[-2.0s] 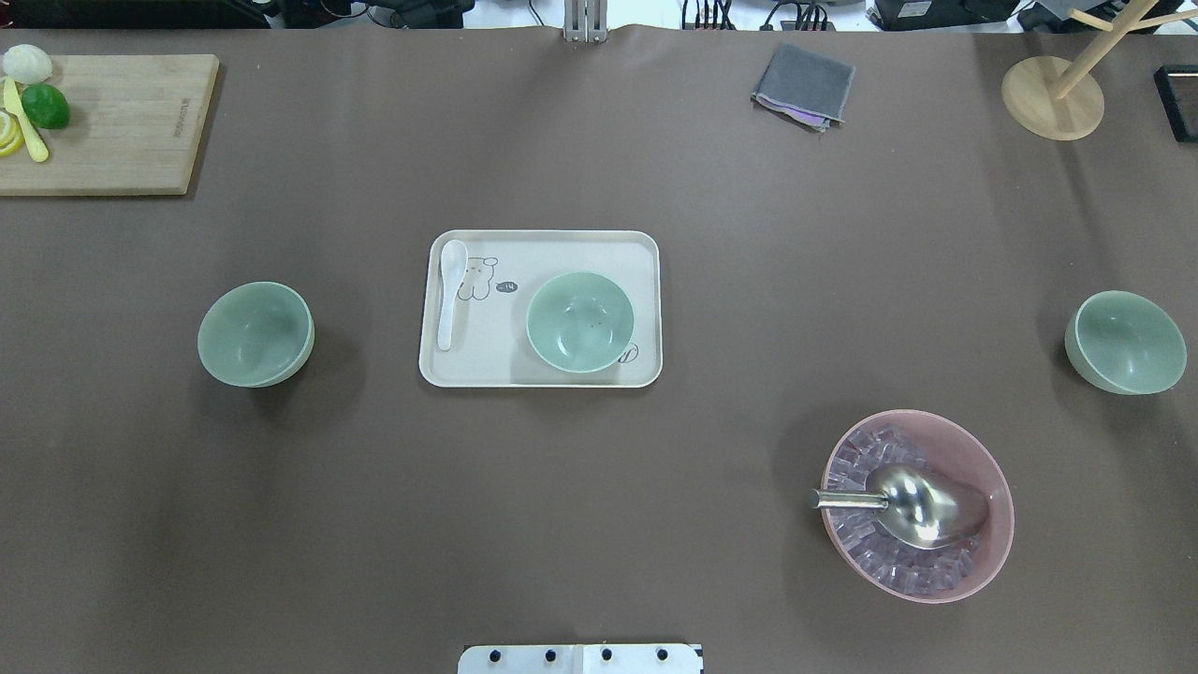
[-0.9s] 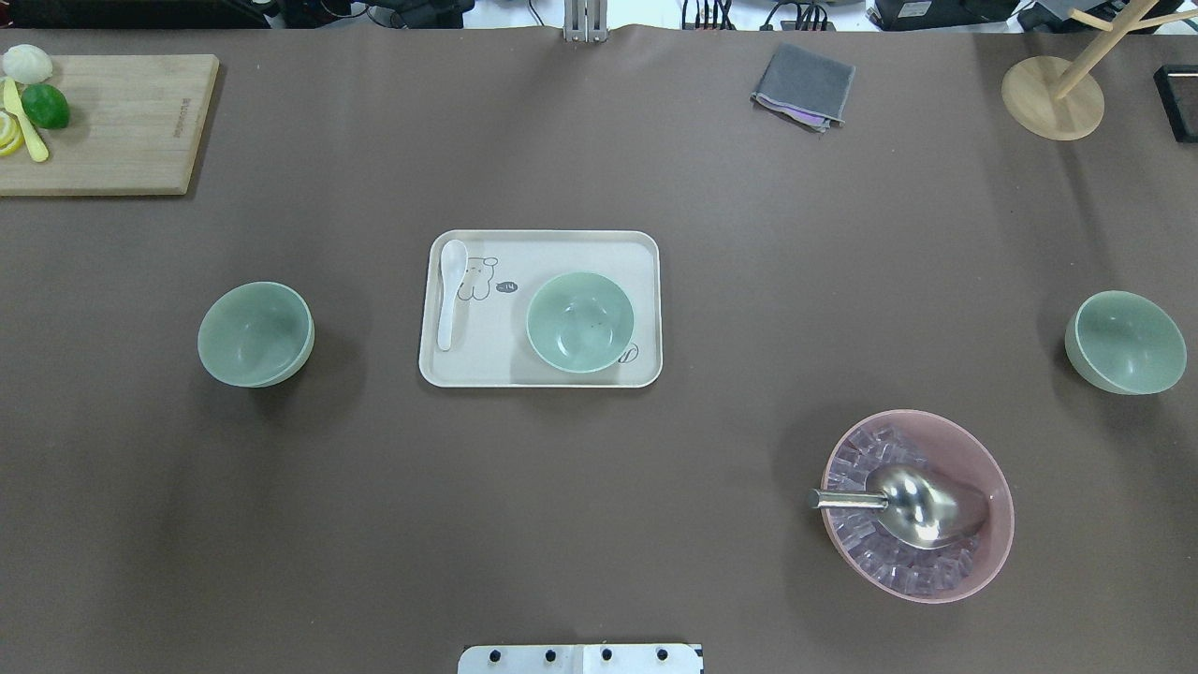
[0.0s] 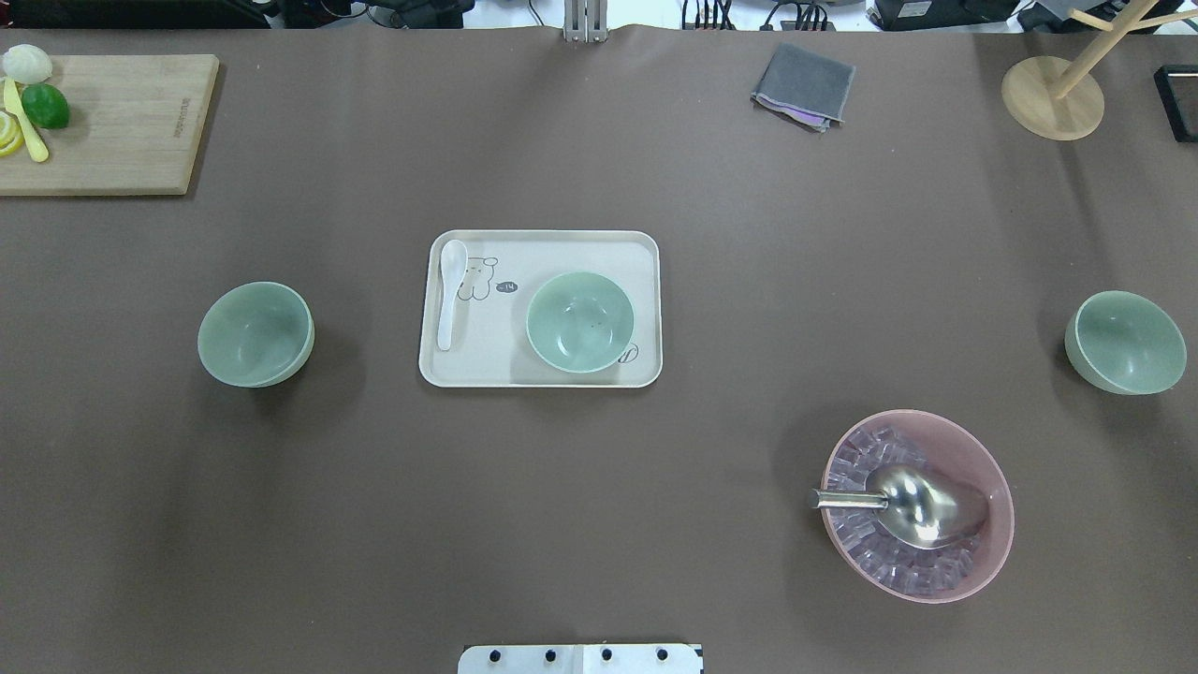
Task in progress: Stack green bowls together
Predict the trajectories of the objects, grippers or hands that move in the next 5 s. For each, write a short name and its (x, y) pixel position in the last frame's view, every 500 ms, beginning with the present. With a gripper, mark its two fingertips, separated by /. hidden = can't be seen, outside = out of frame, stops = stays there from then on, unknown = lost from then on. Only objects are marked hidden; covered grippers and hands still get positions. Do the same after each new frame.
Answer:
robot's left gripper: outside outside outside outside outside (81, 211)/(156, 209) (129, 261)/(202, 262) (163, 312)/(229, 314) (185, 324)/(226, 326) (192, 327)/(221, 328) (208, 329)/(210, 329)
robot's right gripper: outside outside outside outside outside outside (1152, 236)/outside (1117, 233)/(1191, 234) (1120, 238)/(1195, 240) stops

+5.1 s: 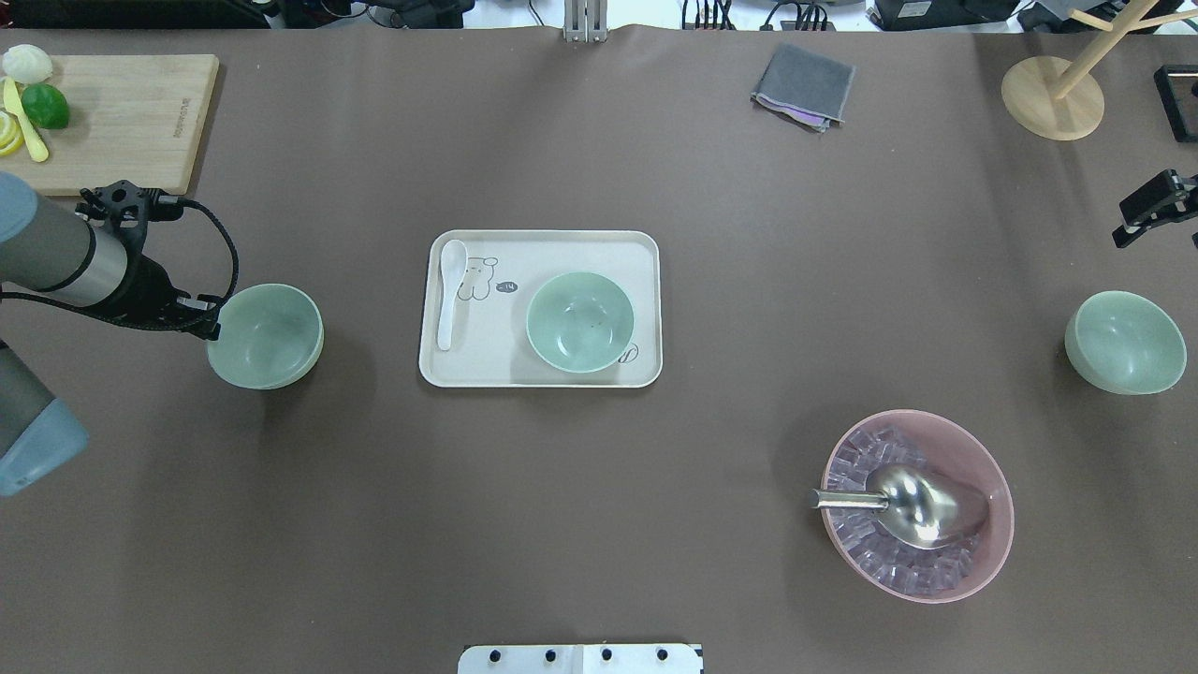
pale green bowl: (264, 337) (271, 316) (290, 294) (297, 286) (298, 285) (298, 285) (301, 283) (304, 280) (307, 277) (312, 274) (327, 269)
robot's left gripper: (209, 330)/(212, 330) (211, 316)/(213, 316) (238, 287)/(240, 287) (240, 283)/(242, 282) (240, 282)/(242, 282) (240, 282)/(243, 282) (241, 281)/(244, 281) (242, 281)/(244, 281) (251, 274)/(253, 274) (252, 273)/(255, 273) (264, 265)/(267, 264)
robot's right gripper: (1122, 241)/(1196, 243) (1150, 249)/outside outside outside (1175, 298)/outside (1136, 322)/(1196, 319) (1147, 340)/(1196, 339) (1167, 352)/(1191, 351) (1175, 355)/(1189, 355) (1182, 355)/(1185, 355) (1194, 336)/(1196, 336)

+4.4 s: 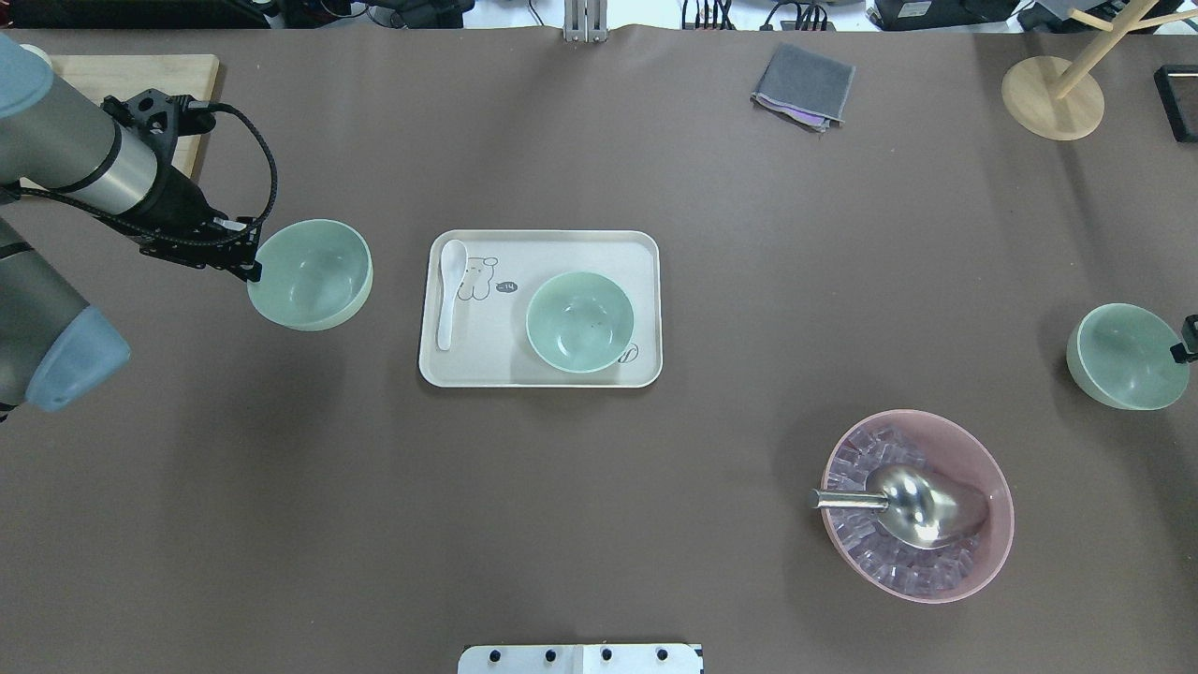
pale green bowl: (311, 275) (317, 270) (402, 260) (495, 255) (556, 279) (584, 301) (585, 309) stops
pale green bowl: (1129, 358) (1135, 339) (1134, 315) (1131, 292) (1126, 285) stops
robot's left gripper: (252, 273)/(255, 273) (256, 270)/(259, 270) (328, 248)/(331, 247) (440, 268)/(442, 267) (501, 296)/(504, 295) (525, 311)/(528, 310) (527, 319)/(530, 318) stops
robot's right gripper: (1179, 355)/(1186, 355) (1191, 343)/(1193, 343) outside (1190, 297)/(1193, 298) stops

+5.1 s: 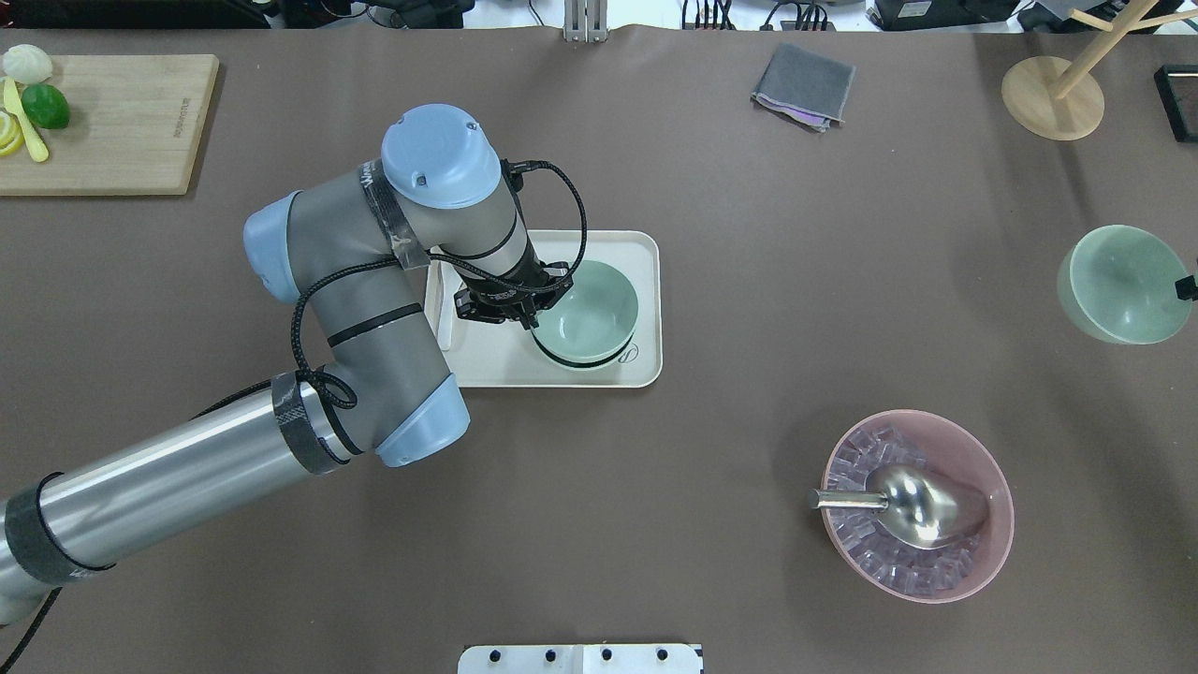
pale green bowl: (1125, 285) (1125, 285) (1125, 285) (1125, 285) (1113, 272) (1075, 232) (1031, 197) (875, 235) (719, 273) (631, 281) (602, 289)
robot's left gripper: (526, 321)/(529, 320) (526, 320)/(529, 319) (527, 320)/(529, 319) (525, 321)/(527, 320) (510, 318)/(538, 310) (470, 291)/(539, 273) (338, 244)/(410, 236) (211, 212)/(284, 212) (166, 212)/(240, 214) stops
robot's right gripper: (1184, 291)/(1187, 291) (1184, 290)/(1187, 291) (1184, 291)/(1187, 291) (1184, 291)/(1187, 291) (1183, 289)/(1186, 290) (1176, 269)/(1179, 270) (1099, 204)/(1102, 205) (903, 237)/(907, 238) (765, 279)/(769, 279) (693, 285)/(696, 285) (655, 292)/(659, 292)

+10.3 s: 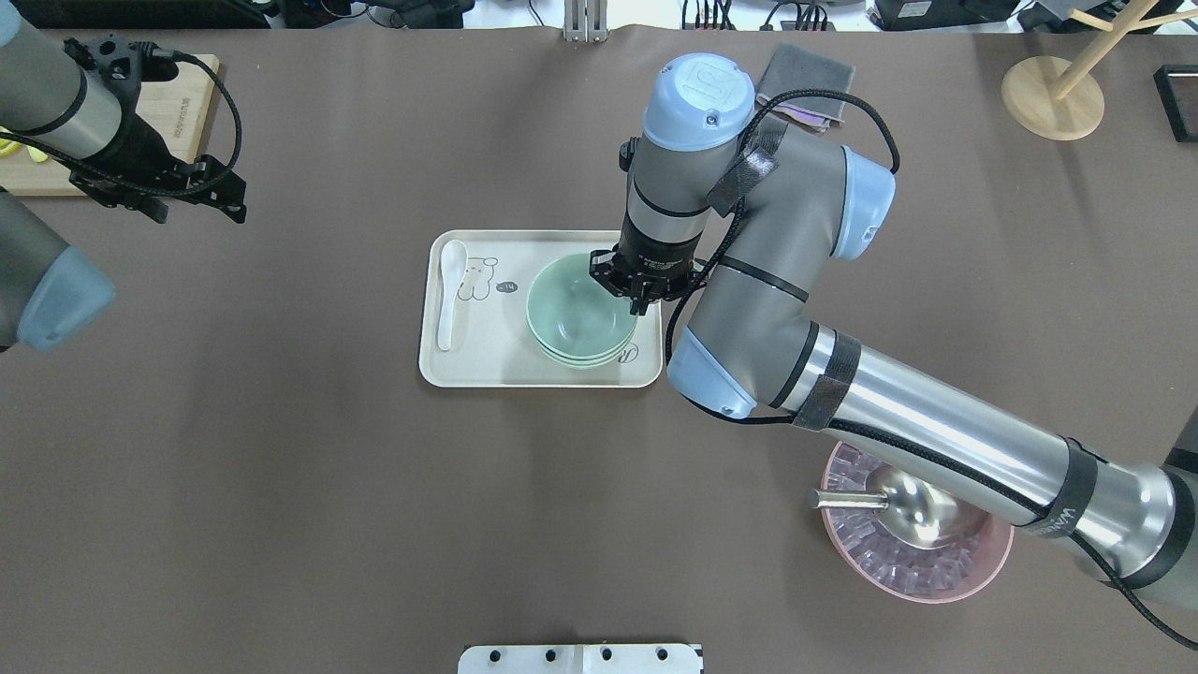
robot's left gripper: (165, 214)/(238, 215) (165, 214)/(238, 216) (165, 215)/(238, 216) (165, 215)/(238, 216) (164, 214)/(238, 215) (164, 214)/(237, 215) (141, 198)/(216, 196) (101, 173)/(178, 172) (36, 165)/(116, 162) outside/(2, 180) outside
robot's right gripper: (636, 308)/(639, 308) (636, 307)/(639, 307) (636, 306)/(639, 306) (636, 306)/(639, 306) (632, 305)/(641, 305) (602, 294)/(663, 299) (632, 233)/(708, 247) (833, 174)/(914, 182) (1088, 184)/(1171, 175) outside outside

